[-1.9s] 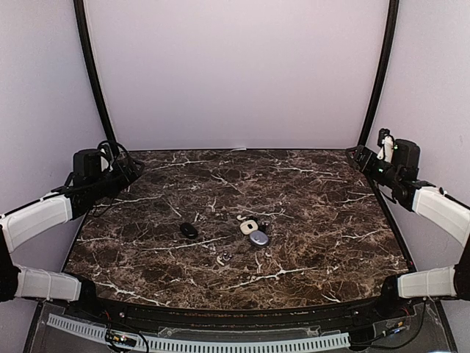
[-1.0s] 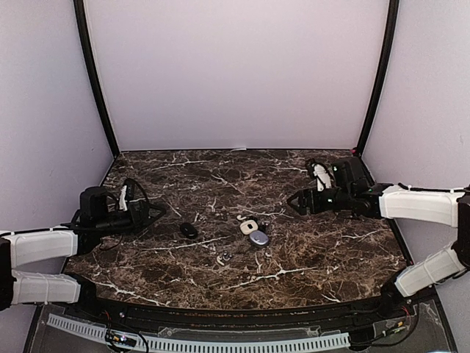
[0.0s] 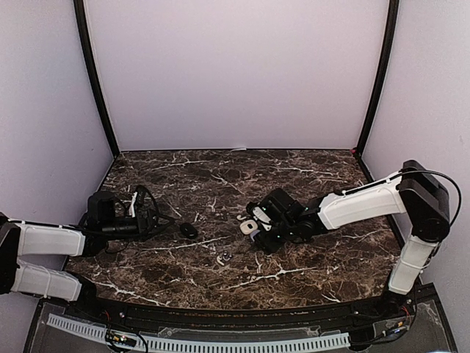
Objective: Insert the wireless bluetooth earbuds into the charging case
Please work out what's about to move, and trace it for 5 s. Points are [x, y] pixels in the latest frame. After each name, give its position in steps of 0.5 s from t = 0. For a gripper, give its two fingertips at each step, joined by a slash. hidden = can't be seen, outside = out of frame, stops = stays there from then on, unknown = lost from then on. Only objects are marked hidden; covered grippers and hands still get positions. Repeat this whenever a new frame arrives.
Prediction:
purple charging case: [258, 238] [258, 238] [258, 238] [258, 237] [247, 220] [237, 220] [232, 223] [234, 225] [220, 232] stops
robot's left gripper: [165, 227]/[173, 221] [165, 228]/[173, 221] [168, 229]/[176, 223] [172, 234]/[180, 227] [204, 220]/[210, 216] [223, 222]/[229, 220] [229, 225]/[232, 225] [226, 227]/[228, 229] [213, 231]/[213, 238] [213, 234]/[212, 241] [213, 236]/[211, 244]
robot's right gripper: [257, 244]/[270, 232] [257, 244]/[268, 234] [256, 245]/[268, 233] [257, 245]/[266, 236] [244, 229]/[253, 217] [234, 229]/[243, 215] [233, 233]/[242, 219] [240, 243]/[254, 216] [236, 247]/[243, 224] [222, 243]/[227, 223] [231, 219]/[238, 206]

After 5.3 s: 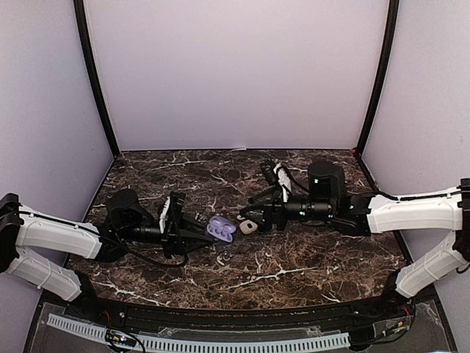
purple charging case: [221, 229] [206, 219] [194, 212] stops
first purple earbud: [226, 256] [226, 256] [226, 256] hidden hidden hidden [258, 249] [258, 249] [247, 251] stops
robot's left gripper: [213, 232]/[212, 240] [197, 223]/[198, 230] [187, 218]/[190, 225] [183, 213]/[186, 220] [183, 213]/[186, 220] [183, 213]/[186, 220] [183, 214]/[186, 220] stops
robot's right gripper: [241, 212]/[250, 201] [262, 221]/[272, 214] [237, 251]/[243, 244] [223, 249]/[229, 241] [227, 254]/[233, 245] [254, 249]/[261, 240] [271, 231]/[272, 230] [270, 249]/[270, 249] [249, 258]/[249, 258] [249, 243]/[253, 239] [245, 243]/[252, 238]

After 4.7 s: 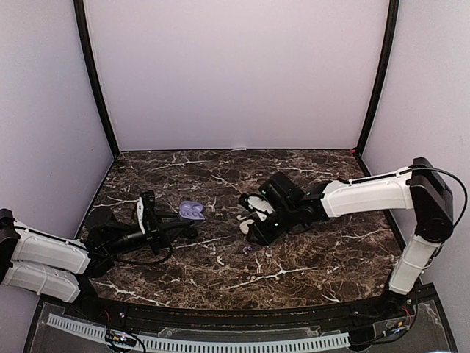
purple charging case: [192, 210] [192, 211] [192, 211] [192, 212] [195, 215] [203, 217] [205, 211] stops
first purple earbud: [247, 250] [247, 250] [248, 249] hidden [245, 235] [226, 212] [222, 204] [211, 210] [207, 212] stops
robot's left gripper: [185, 217]/[188, 223] [185, 217]/[188, 223] [185, 217]/[188, 223] [185, 217]/[188, 223] [188, 221]/[191, 227] [197, 222]/[199, 230] [199, 215]/[202, 223] stops
robot's right gripper: [248, 240]/[255, 234] [247, 247]/[254, 242] [246, 251]/[251, 247] [246, 248]/[249, 246] [247, 238]/[249, 237] [226, 210]/[228, 208] [223, 205]/[226, 203] [212, 209]/[216, 207] stops

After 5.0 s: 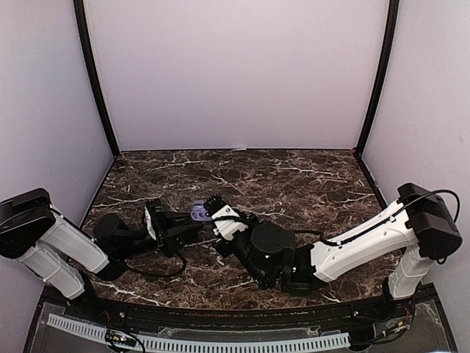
purple charging case: [203, 211] [204, 212] [205, 214] [208, 221] [208, 223] [208, 223] [208, 223] [208, 223] [207, 222] [209, 226] [211, 232]
first purple earbud: [208, 214] [210, 215] [213, 217] [216, 225] [216, 227] [216, 227] [216, 227] [216, 227] [215, 226] [216, 231] [217, 237]
robot's left gripper: [198, 216]/[201, 224] [198, 216]/[200, 224] [198, 218]/[201, 226] [202, 226]/[203, 234] [202, 227]/[203, 235] [202, 227]/[203, 236] [202, 227]/[203, 236] [202, 226]/[203, 235] [201, 224]/[202, 234] [203, 229]/[204, 239] [204, 234]/[205, 244]
robot's right gripper: [211, 210]/[218, 205] [216, 219]/[229, 208] [225, 206]/[237, 195] [228, 226]/[237, 215] [220, 229]/[228, 218] [220, 224]/[227, 215] [219, 226]/[227, 217] [225, 235]/[232, 225] [229, 234]/[231, 225] [236, 233]/[236, 223] [227, 239]/[227, 231]

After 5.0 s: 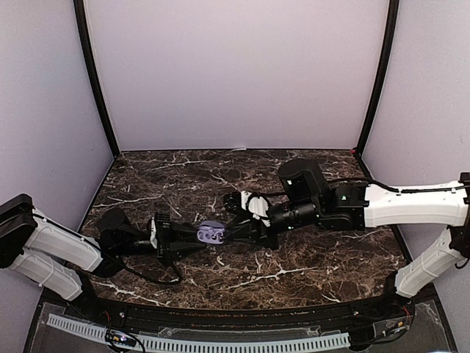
robot's right gripper: [227, 238]/[227, 230] [224, 241]/[224, 232] [222, 246]/[222, 236] [220, 242]/[220, 235] [219, 244]/[219, 235] [218, 239]/[218, 234] [217, 240]/[217, 236] [217, 240]/[217, 239] [219, 239]/[219, 239] [218, 242]/[218, 238] [227, 244]/[227, 235]

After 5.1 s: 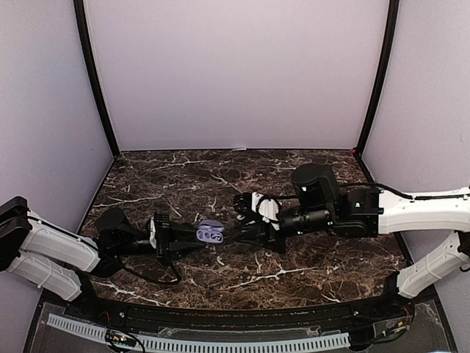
first purple earbud: [217, 237] [215, 234] stops
second purple earbud: hidden hidden [266, 224] [266, 224] [266, 224] hidden hidden [272, 232] [272, 232] [271, 233] [267, 235]
robot's right gripper: [234, 238]/[235, 229] [269, 216]/[273, 211] [272, 224]/[275, 221] [266, 228]/[269, 225] [267, 225]/[271, 221] [265, 223]/[268, 220] [271, 228]/[274, 226] [276, 238]/[279, 235] [284, 232]/[288, 229] [276, 234]/[280, 232] [269, 237]/[274, 234]

